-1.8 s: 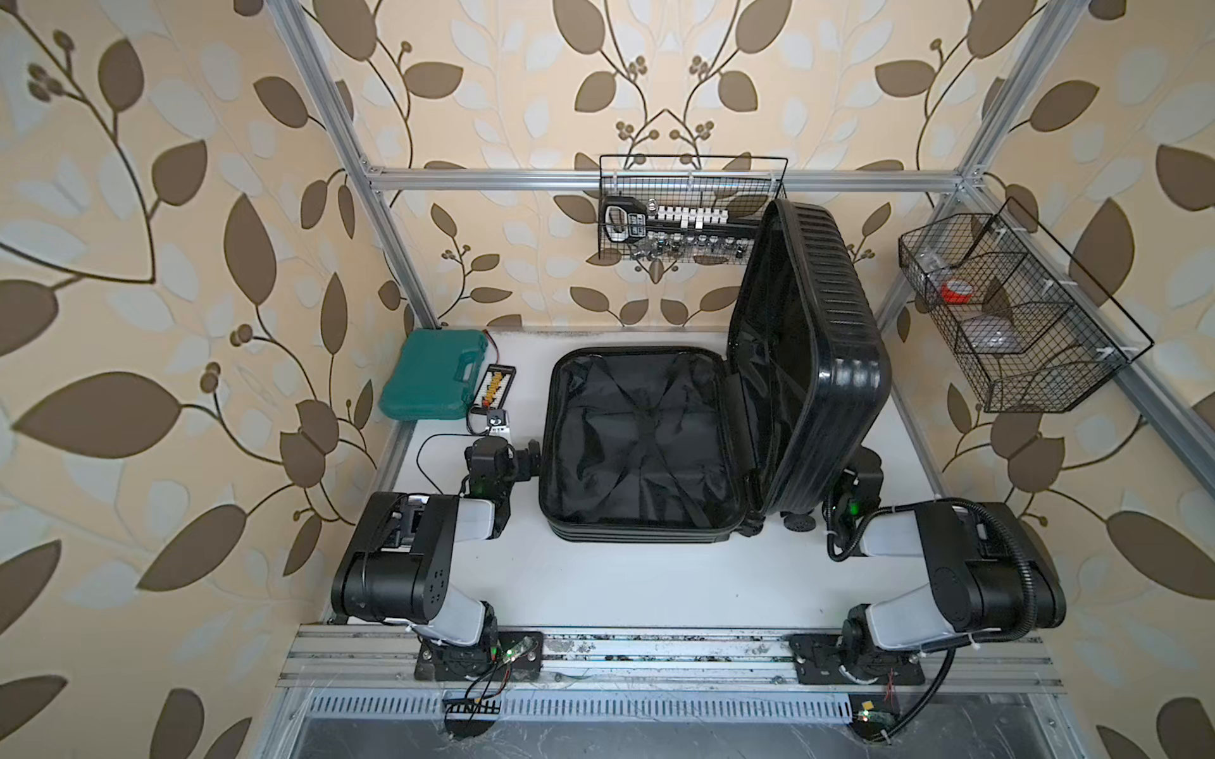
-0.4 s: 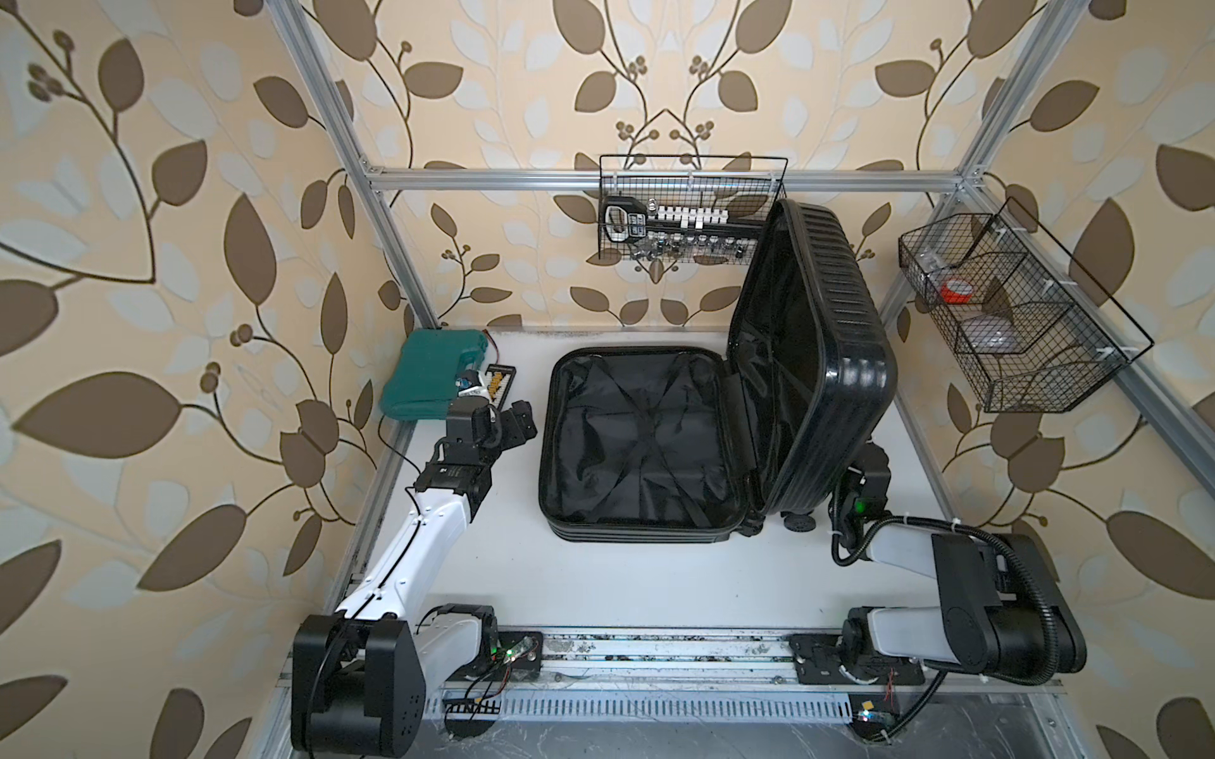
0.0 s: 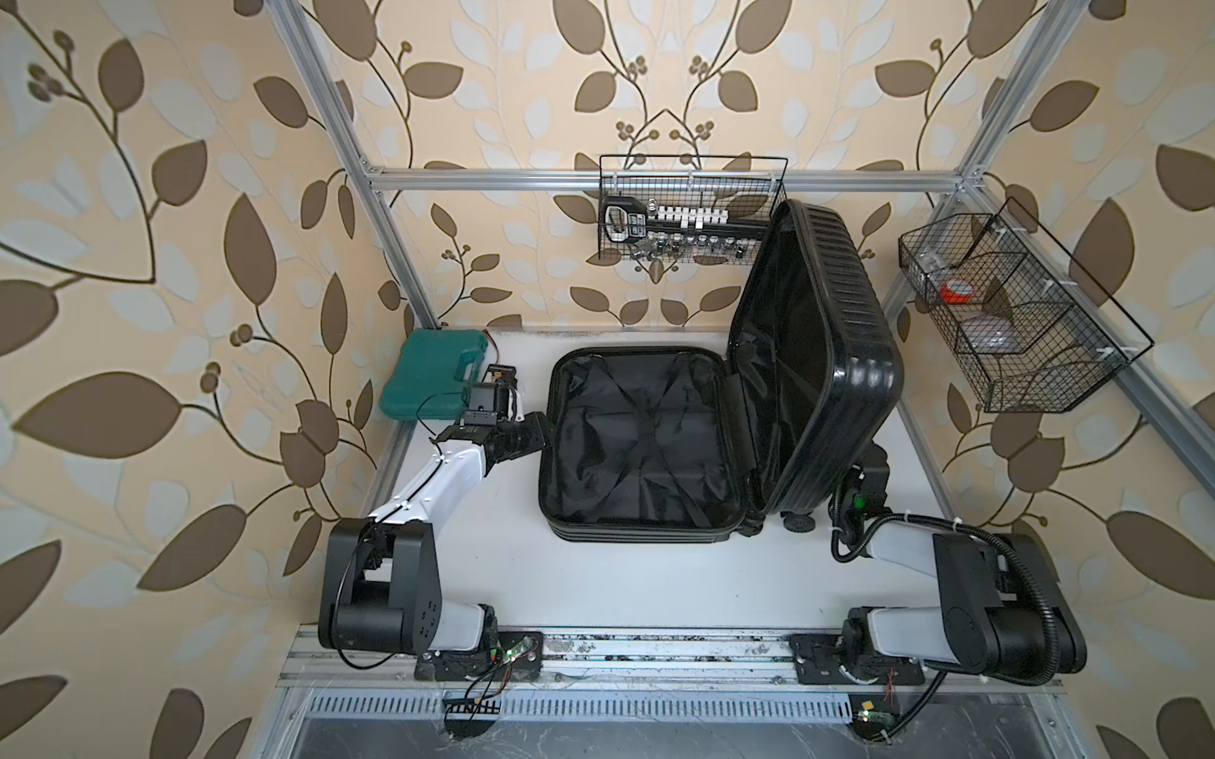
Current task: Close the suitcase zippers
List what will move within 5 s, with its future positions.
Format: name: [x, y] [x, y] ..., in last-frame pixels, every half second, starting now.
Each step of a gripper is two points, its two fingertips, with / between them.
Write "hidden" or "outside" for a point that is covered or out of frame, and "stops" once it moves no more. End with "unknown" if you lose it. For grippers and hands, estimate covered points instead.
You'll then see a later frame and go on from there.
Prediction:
black hard-shell suitcase: [723, 406] [722, 408] [699, 409] [622, 422] [604, 429] [605, 431] [596, 430] [589, 424] [590, 429] [592, 444] [591, 444]
robot's left gripper: [534, 437]/[553, 430] [542, 434]/[544, 433] [501, 404]/[504, 403] [444, 360]/[449, 360] [437, 354]/[442, 354] [449, 352]/[453, 352] [466, 333]/[471, 334] [549, 308]/[556, 310] [665, 334]/[696, 350] [676, 400]/[710, 418] [676, 429]/[705, 443]
robot's right gripper: [807, 428]/[854, 438] [809, 428]/[856, 439] [821, 414]/[869, 429] [832, 388]/[882, 404] [809, 383]/[856, 390] [788, 425]/[809, 428] [772, 433]/[773, 433] [728, 446]/[730, 447] [699, 440]/[712, 446] [701, 480]/[715, 483] [708, 478]/[724, 480]

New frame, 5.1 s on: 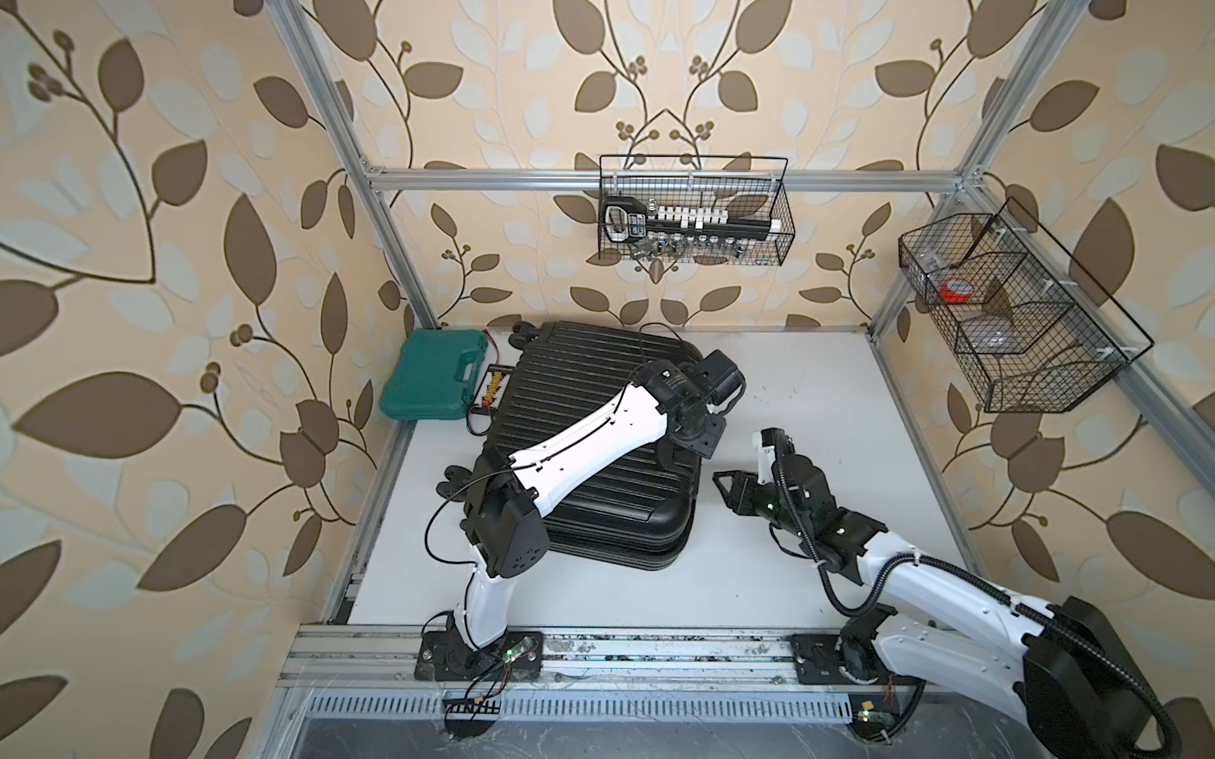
black hard-shell suitcase: [590, 444] [590, 444] [634, 430] [677, 416] [691, 408] [697, 402] [683, 387] [666, 383] [659, 385] stops
robot's left gripper: [679, 429]/[708, 442] [689, 433]/[706, 441] [714, 457]/[728, 468] [716, 471]/[720, 487] [695, 456]/[692, 474] [702, 411]/[707, 445] [594, 385]/[645, 384] [566, 424]/[600, 395] [597, 431]/[615, 416] [576, 406]/[588, 399] [557, 373]/[570, 372]
robot's right gripper: [715, 476]/[732, 478] [769, 459]/[790, 464] [810, 450]/[833, 460] [813, 450]/[836, 460] [818, 454]/[843, 464] [811, 449]/[835, 459] [760, 450]/[783, 453] [728, 450]/[751, 447] [746, 428]/[772, 425] [767, 424]/[794, 422] [789, 422]/[817, 423]

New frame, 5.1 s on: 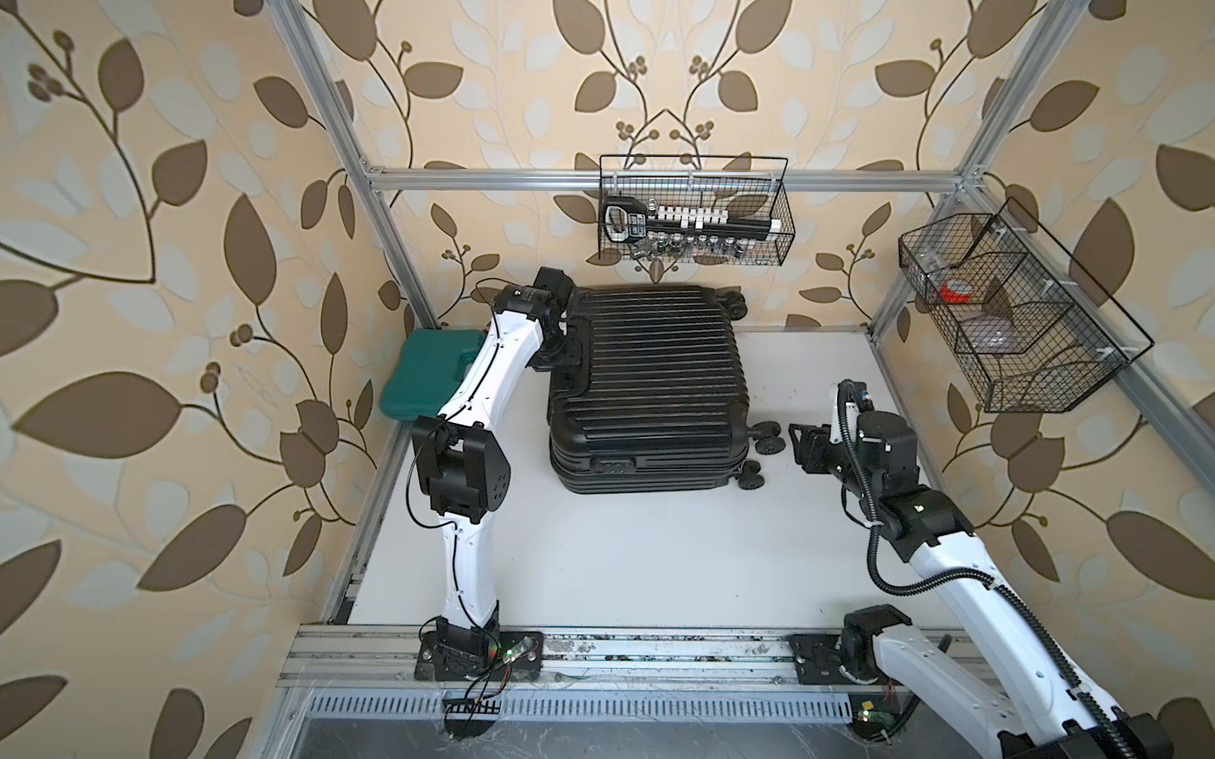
robot's left gripper: [556, 367]/[569, 366] [550, 356]/[563, 357] [548, 356]/[561, 356] [548, 355]/[561, 356] [549, 355]/[562, 356] [549, 355]/[563, 356] [547, 355]/[560, 355] [546, 354]/[560, 355] [546, 354]/[559, 355] [545, 340]/[572, 341] [541, 331]/[573, 332]
robot's right gripper: [790, 427]/[819, 428] [776, 463]/[801, 466] [740, 481]/[754, 475] [728, 482]/[738, 475] [722, 483]/[730, 476] [716, 477]/[723, 471] [715, 475]/[717, 473] [715, 476]/[716, 475] [713, 478]/[715, 476] [714, 482]/[714, 482] [712, 482]/[722, 475]

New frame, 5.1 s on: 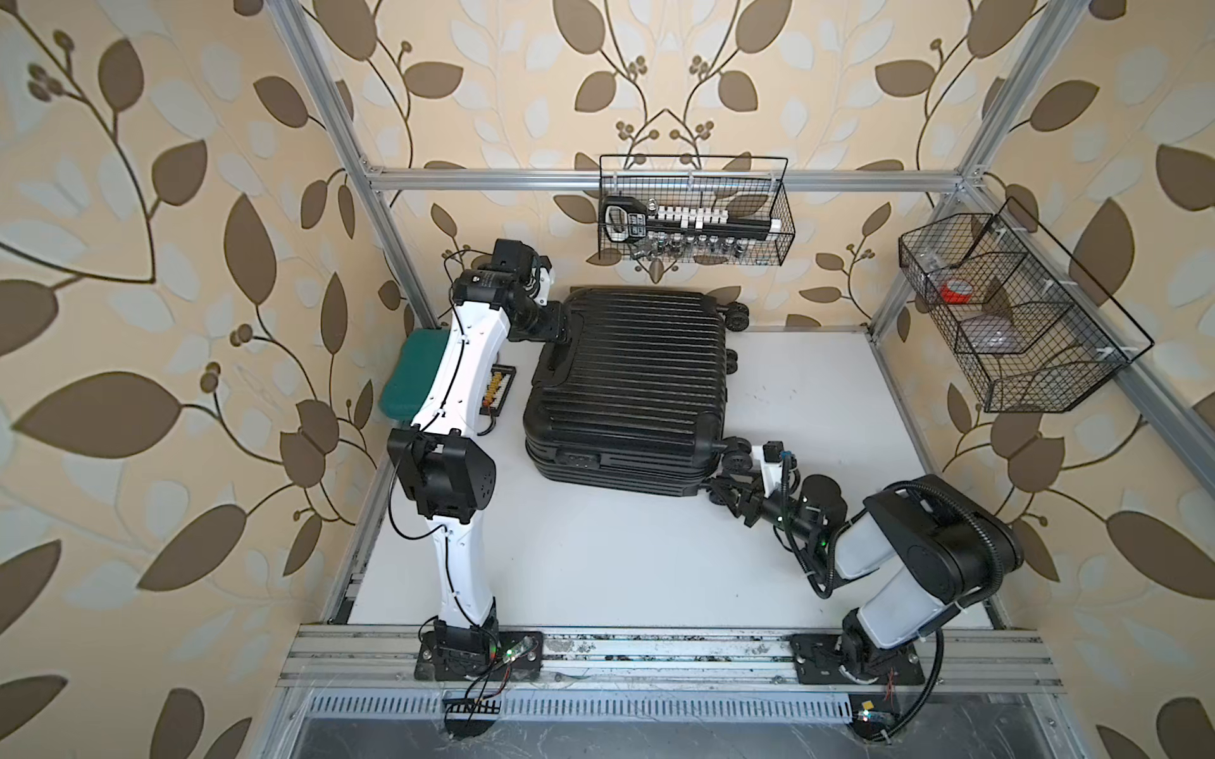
black hard-shell suitcase: [628, 391] [626, 391] [623, 391] [623, 391] [625, 390] [625, 386] [636, 374] stops
robot's left gripper: [540, 332]/[573, 333] [543, 344]/[574, 345] [543, 345]/[571, 346] [541, 347]/[582, 349] [632, 396]/[650, 449] [664, 401]/[672, 449] [689, 387]/[701, 425] [691, 376]/[709, 413] [575, 319]/[620, 324] [539, 378]/[581, 371] [534, 376]/[577, 369]
robot's right gripper: [711, 482]/[722, 474] [706, 477]/[713, 470] [705, 473]/[706, 471] [705, 474]/[705, 474] [704, 475]/[705, 475] [706, 475]/[706, 475] [710, 474]/[710, 474] [706, 483]/[707, 483] [726, 471]/[740, 466] [713, 457]/[729, 449] [711, 446]/[721, 442]

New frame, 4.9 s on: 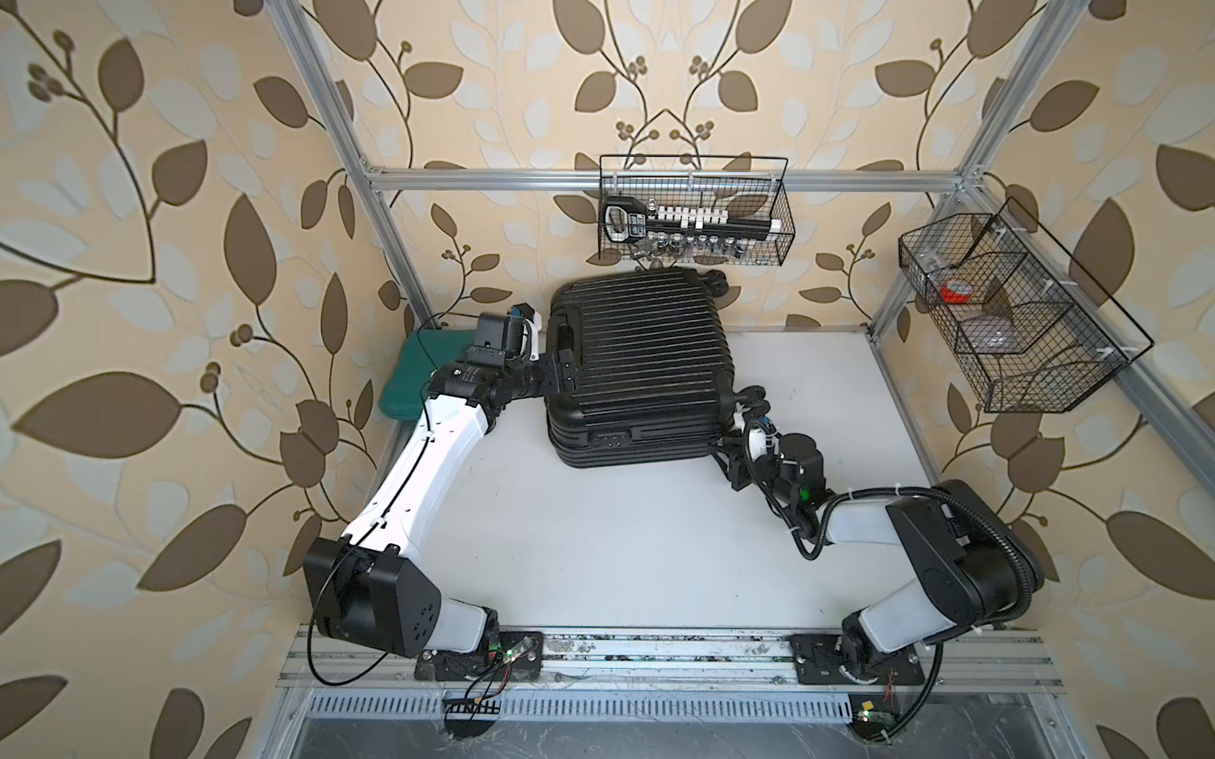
black hard-shell suitcase: [642, 366] [642, 366] [642, 366] [642, 367] [643, 373] [655, 385] [664, 397] [670, 400] [676, 400] [689, 394] [703, 386]
robot's left gripper: [535, 376]/[578, 369] [530, 376]/[575, 368] [535, 367]/[564, 356] [552, 366]/[566, 357] [551, 371]/[563, 363] [563, 392]/[576, 382] [574, 416]/[587, 405] [586, 423]/[599, 411] [578, 410]/[614, 376] [579, 366]/[620, 386] [607, 379]/[616, 422]
robot's right gripper: [711, 447]/[722, 441] [716, 445]/[716, 445] [717, 445]/[717, 445] [717, 450]/[718, 449] [707, 459]/[707, 459] [691, 474]/[692, 474] [666, 504]/[666, 504] [651, 522]/[652, 521] [657, 523]/[657, 523] [688, 503]/[689, 503] [701, 493]/[701, 493]

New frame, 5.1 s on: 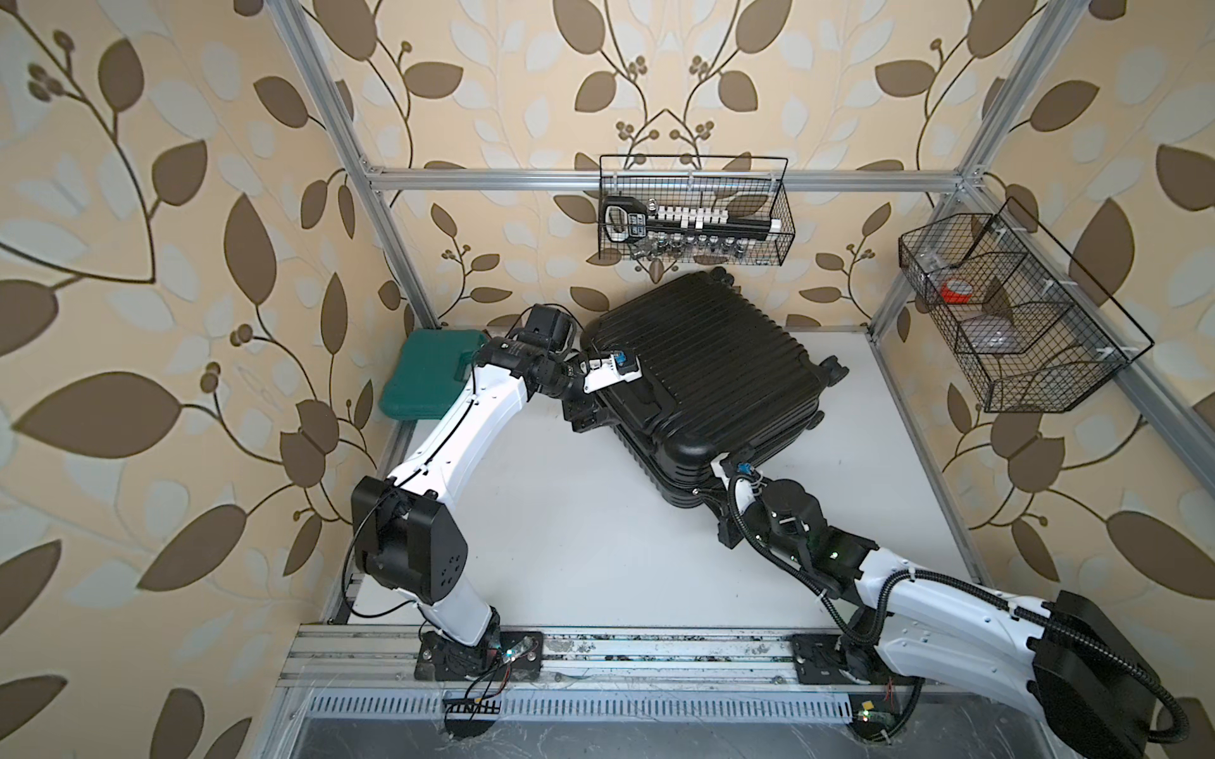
black hard-shell suitcase: [704, 385] [706, 385] [696, 387] [674, 390] [663, 393] [657, 395] [657, 398] [659, 401] [667, 405] stops
robot's left gripper: [610, 378]/[618, 421] [632, 380]/[630, 418] [637, 403]/[631, 430] [642, 431]/[637, 455] [620, 426]/[617, 452] [615, 432]/[611, 448] [616, 434]/[613, 451] [631, 437]/[631, 454] [660, 452]/[665, 469] [674, 459]/[683, 474] [672, 455]/[685, 478]

